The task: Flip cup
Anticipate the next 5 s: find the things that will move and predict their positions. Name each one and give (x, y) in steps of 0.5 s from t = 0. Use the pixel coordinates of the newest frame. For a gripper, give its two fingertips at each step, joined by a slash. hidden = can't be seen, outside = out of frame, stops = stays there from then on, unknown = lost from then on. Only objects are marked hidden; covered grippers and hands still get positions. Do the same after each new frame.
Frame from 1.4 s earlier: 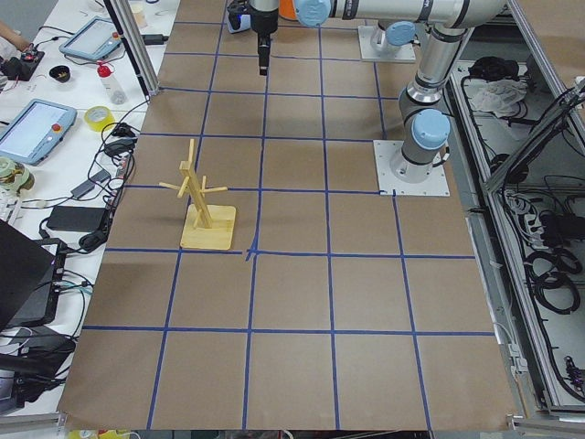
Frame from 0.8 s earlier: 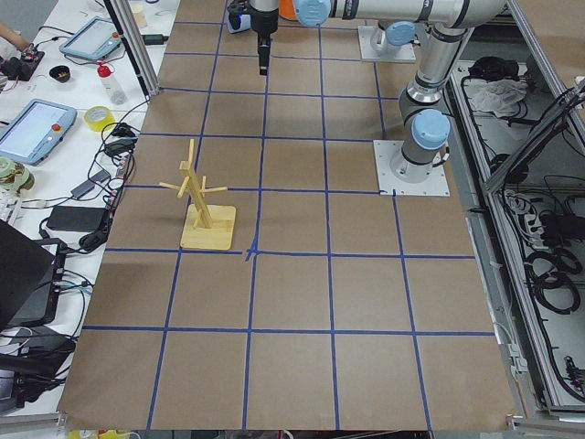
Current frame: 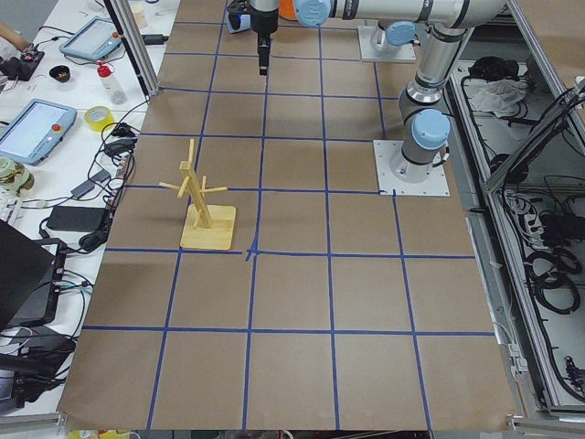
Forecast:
light blue cup: (239, 21) (239, 21) (239, 21) (239, 21) (239, 21) (239, 21) (238, 21) (238, 21) (236, 20) (231, 17) (230, 31)
left gripper: outside outside outside (229, 9)/(250, 10) (229, 12)/(250, 13) (229, 16)/(250, 17) (229, 18)/(249, 19) (229, 19)/(247, 20) (229, 18)/(245, 19) (226, 14)/(242, 15) (225, 27)/(241, 29)

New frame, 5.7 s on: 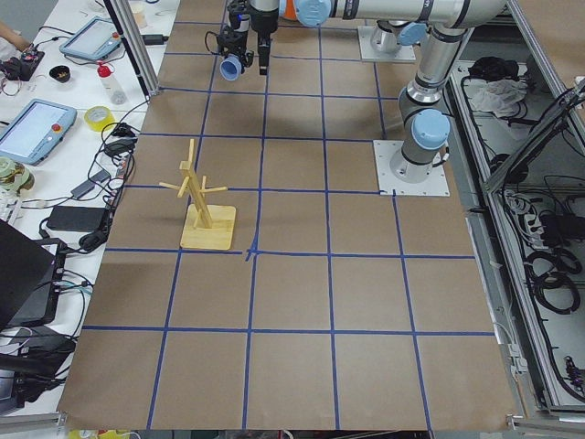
light blue cup: (231, 67) (240, 83) (249, 98) (253, 106) (253, 106) (253, 106) (253, 106) (253, 106) (253, 106) (253, 106) hidden
left gripper: (225, 60)/(241, 62) (233, 77)/(250, 78) (241, 93)/(258, 94) (244, 100)/(263, 101) (242, 98)/(266, 100) (244, 75)/(267, 76) outside outside outside outside outside
right gripper: (263, 75)/(263, 69) (263, 75)/(263, 69) (263, 75)/(263, 69) (263, 75)/(263, 69) (263, 75)/(263, 69) (263, 76)/(263, 70) (261, 85)/(261, 79) (257, 97)/(258, 90) (254, 106)/(255, 97) (252, 112)/(252, 102) (251, 113)/(251, 103)

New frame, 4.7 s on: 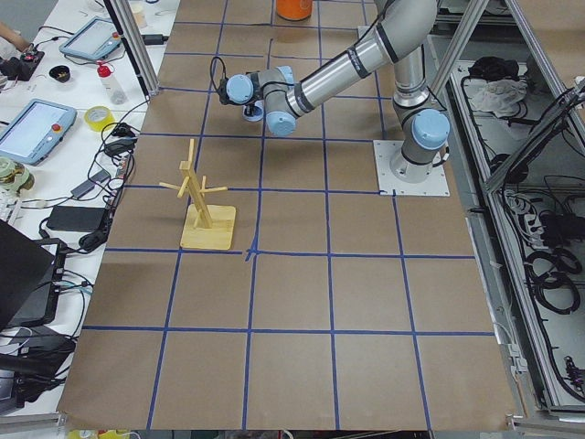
light blue cup: (253, 106) hidden hidden hidden hidden hidden hidden (235, 133) (232, 138) (226, 147) (223, 150)
right gripper: (250, 114)/(250, 103) (251, 113)/(251, 103) (252, 111)/(252, 103) (252, 109)/(252, 103) (252, 108)/(252, 103) (251, 107)/(251, 103) (246, 114)/(246, 110) (238, 124)/(238, 119) (231, 133)/(231, 129) (226, 143)/(226, 138) (226, 136)/(226, 130)

